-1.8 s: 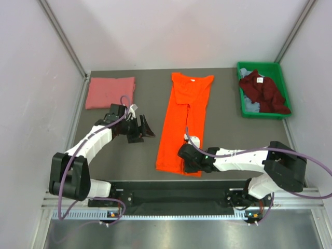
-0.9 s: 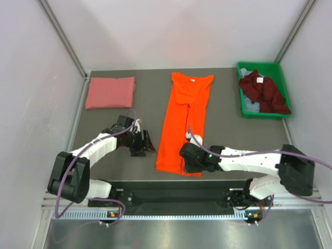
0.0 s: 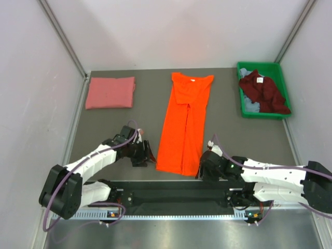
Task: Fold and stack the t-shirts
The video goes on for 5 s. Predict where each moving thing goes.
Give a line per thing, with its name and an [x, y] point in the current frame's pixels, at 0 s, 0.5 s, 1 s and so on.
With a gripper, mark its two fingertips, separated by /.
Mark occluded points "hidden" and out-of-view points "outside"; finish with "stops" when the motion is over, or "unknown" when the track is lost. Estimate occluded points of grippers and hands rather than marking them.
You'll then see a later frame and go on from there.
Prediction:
orange t-shirt: [184, 125] [184, 125] [184, 125] [184, 125] [185, 126] [186, 127] [187, 124] [187, 116] [187, 111] [187, 108] [188, 107]
robot's left gripper: [148, 165]/[156, 162] [149, 169]/[157, 166] [151, 169]/[158, 166] [155, 168]/[157, 167] [159, 170]/[159, 170] [162, 174]/[162, 174] [166, 161]/[166, 161] [166, 132]/[166, 132] [168, 112]/[168, 112] [169, 104]/[169, 104] [169, 102]/[169, 102]
robot's right gripper: [197, 177]/[203, 178] [196, 176]/[201, 177] [198, 174]/[203, 175] [198, 173]/[200, 174] [203, 176]/[203, 176] [206, 179]/[206, 179] [205, 169]/[205, 169] [208, 140]/[208, 140] [207, 118]/[207, 118] [209, 109]/[209, 109] [208, 104]/[208, 104]

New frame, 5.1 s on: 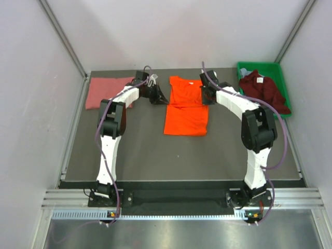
robot's left gripper: [169, 103]/[169, 103] [170, 99]/[170, 99] [164, 101]/[166, 100] [174, 108]/[174, 108] [176, 102]/[176, 102] [172, 98]/[173, 97] [163, 114]/[165, 113] [164, 123]/[167, 122] [165, 127]/[168, 126] [166, 129]/[166, 129] [165, 133]/[165, 133]
robot's right gripper: [207, 103]/[207, 103] [210, 105]/[210, 105] [207, 101]/[210, 101] [205, 105]/[206, 105] [205, 110]/[205, 110] [208, 103]/[210, 103] [203, 123]/[209, 123] [201, 133]/[207, 134] [200, 131]/[206, 132] [202, 133]/[204, 134] [204, 136]/[204, 136]

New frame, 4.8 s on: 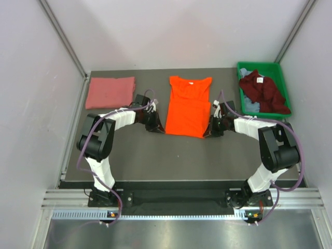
orange t-shirt: [188, 107] [188, 107] [188, 107] [188, 108] [188, 108] [189, 110] [189, 111] [189, 111] [189, 111] [189, 113] [189, 117]
robot's left gripper: [165, 132]/[165, 132] [163, 130]/[167, 129] [165, 129]/[168, 129] [167, 129]/[167, 129] [165, 134]/[165, 134] [166, 136]/[166, 136] [165, 137]/[165, 137] [165, 137]/[165, 137] [166, 137]/[166, 137] [165, 139]/[165, 139] [166, 145]/[166, 145]
robot's right gripper: [204, 136]/[204, 136] [204, 136]/[204, 136] [204, 136]/[204, 136] [204, 136]/[204, 136] [205, 137]/[205, 137] [206, 139]/[206, 139] [206, 142]/[210, 142] [206, 138]/[210, 138] [208, 138]/[208, 138] [210, 144]/[210, 144] [212, 147]/[212, 147]

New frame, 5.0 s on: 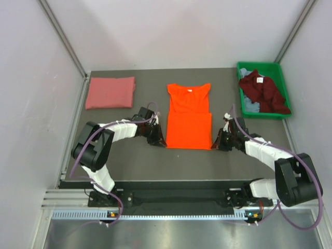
orange t-shirt: [189, 117] [190, 118] [190, 118] [190, 118] [190, 118] [190, 119] [191, 120] [192, 121] [192, 124] [192, 126] [192, 119]
robot's left gripper: [166, 146]/[166, 146] [168, 136]/[170, 136] [170, 147]/[172, 147] [165, 147]/[169, 146] [164, 150]/[168, 149] [167, 149]/[167, 149] [164, 151]/[169, 149] [171, 151]/[173, 150] [172, 155]/[172, 155] [173, 154]/[173, 154] [172, 131]/[172, 131]
robot's right gripper: [212, 147]/[212, 147] [213, 145]/[213, 145] [208, 148]/[210, 148] [211, 147]/[216, 149] [208, 148]/[213, 150] [211, 150]/[211, 150] [213, 152]/[213, 152] [213, 153]/[213, 153] [216, 154]/[216, 154] [219, 155]/[219, 155] [219, 133]/[219, 133]

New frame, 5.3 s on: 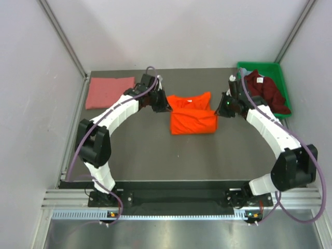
orange t-shirt: [192, 115] [190, 109] [189, 105] stops
robot's left gripper: [171, 110]/[171, 110] [169, 92]/[169, 92] [165, 86]/[167, 84] [173, 100]/[175, 99] [174, 107]/[176, 106] [177, 92]/[179, 91] [167, 89]/[169, 87] [181, 104]/[184, 104] [167, 102]/[170, 101] [164, 105]/[169, 104] [168, 105]/[173, 103]
robot's right gripper: [216, 114]/[216, 114] [207, 93]/[207, 93] [205, 89]/[209, 91] [206, 103]/[208, 104] [206, 118]/[207, 118] [196, 94]/[197, 94] [198, 93]/[200, 94] [198, 100]/[198, 100] [201, 106]/[203, 107] [203, 103]/[209, 104] [203, 105]/[209, 107]

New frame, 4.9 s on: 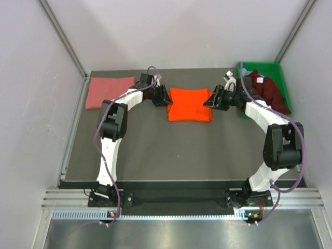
orange t-shirt: [189, 105] [189, 105] [189, 105] [189, 105] [189, 105] [183, 103] [165, 101] [145, 97] [129, 94] [121, 91] [113, 90]
robot's left gripper: [168, 105]/[173, 103] [166, 104]/[171, 101] [167, 103]/[172, 100] [167, 99]/[174, 96] [171, 100]/[175, 98] [166, 98]/[166, 98] [150, 91]/[150, 91] [133, 86]/[133, 86] [116, 80]/[116, 80] [105, 77]/[105, 77] [96, 76]/[96, 76]
robot's right gripper: [203, 105]/[209, 107] [204, 105]/[210, 107] [204, 105]/[211, 107] [204, 105]/[211, 107] [204, 105]/[211, 107] [204, 105]/[211, 106] [204, 104]/[211, 106] [204, 104]/[212, 106] [206, 103]/[213, 106] stops

